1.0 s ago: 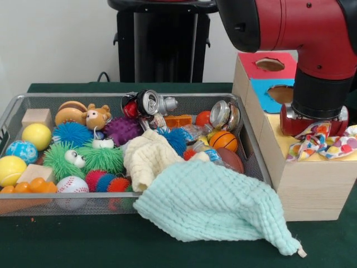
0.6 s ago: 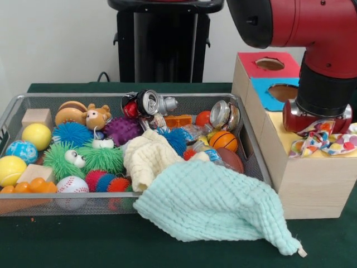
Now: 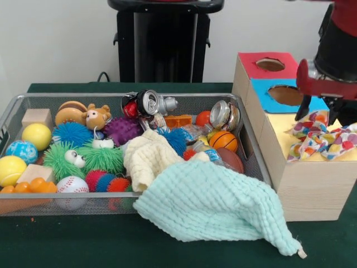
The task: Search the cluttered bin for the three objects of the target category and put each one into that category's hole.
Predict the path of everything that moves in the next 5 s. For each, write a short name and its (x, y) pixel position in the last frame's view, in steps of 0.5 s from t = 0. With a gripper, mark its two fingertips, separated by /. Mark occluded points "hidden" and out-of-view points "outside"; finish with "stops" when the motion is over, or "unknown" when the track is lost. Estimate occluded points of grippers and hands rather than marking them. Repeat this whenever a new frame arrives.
gripper: (320, 126)/(301, 124) (334, 109)/(309, 107) (335, 111)/(306, 108) outside/(325, 115) outside/(332, 161) (322, 180)/(322, 180) (298, 177)/(298, 177) (303, 171)/(303, 171) (313, 164)/(313, 164) (314, 159)/(314, 159) (313, 162)/(313, 162)

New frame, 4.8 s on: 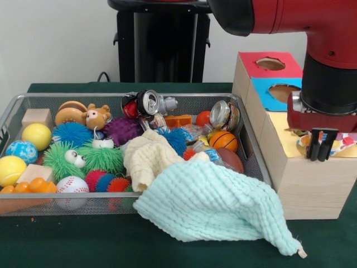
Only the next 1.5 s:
gripper: (313, 160)/(313, 160) (314, 162)/(314, 162) (317, 151)/(317, 151) (323, 137)/(323, 137)

